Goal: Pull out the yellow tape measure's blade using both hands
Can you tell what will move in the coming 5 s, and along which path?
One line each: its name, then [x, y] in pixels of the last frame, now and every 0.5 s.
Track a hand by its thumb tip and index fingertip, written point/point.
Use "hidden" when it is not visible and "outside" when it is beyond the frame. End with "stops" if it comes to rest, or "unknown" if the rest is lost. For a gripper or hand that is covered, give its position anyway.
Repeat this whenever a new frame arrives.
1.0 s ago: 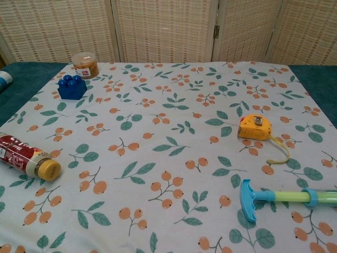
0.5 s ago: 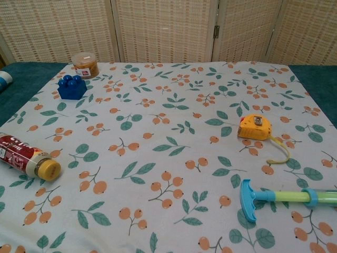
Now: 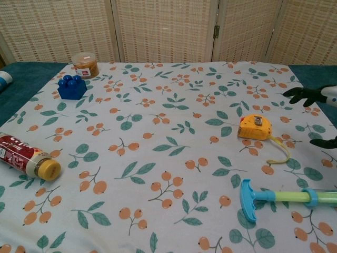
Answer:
yellow tape measure: [255, 128] [255, 128] [253, 127] [235, 120] [191, 108] [155, 107] [145, 110] [145, 112] [145, 112] [148, 109] [156, 104]
left robot hand: outside outside outside outside [65, 91]/[83, 26] [118, 102]/[138, 36] [139, 107]/[160, 41] [137, 105]/[155, 44] [128, 94]/[142, 52] [116, 80]/[128, 77] [105, 73]/[115, 74]
right robot hand: [311, 142]/[284, 95] [273, 141]/[252, 103] [258, 140]/[241, 110] [237, 134]/[226, 106] [190, 124]/[184, 90] [153, 125]/[149, 85] [144, 129]/[138, 88] [144, 131]/[138, 91] [145, 132]/[139, 92] [149, 129]/[143, 90] [160, 124]/[152, 87]

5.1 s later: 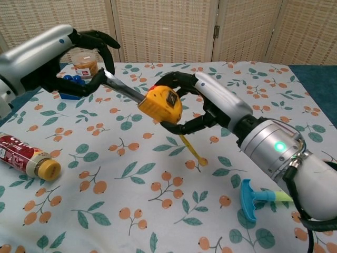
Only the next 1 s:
yellow tape measure: [157, 103] [199, 100] [243, 104]
left robot hand: [103, 71]/[112, 73] [60, 55]/[70, 56] [25, 41]/[37, 42]
right robot hand: [162, 123]/[154, 86] [211, 120]/[200, 87] [261, 124]/[246, 93]

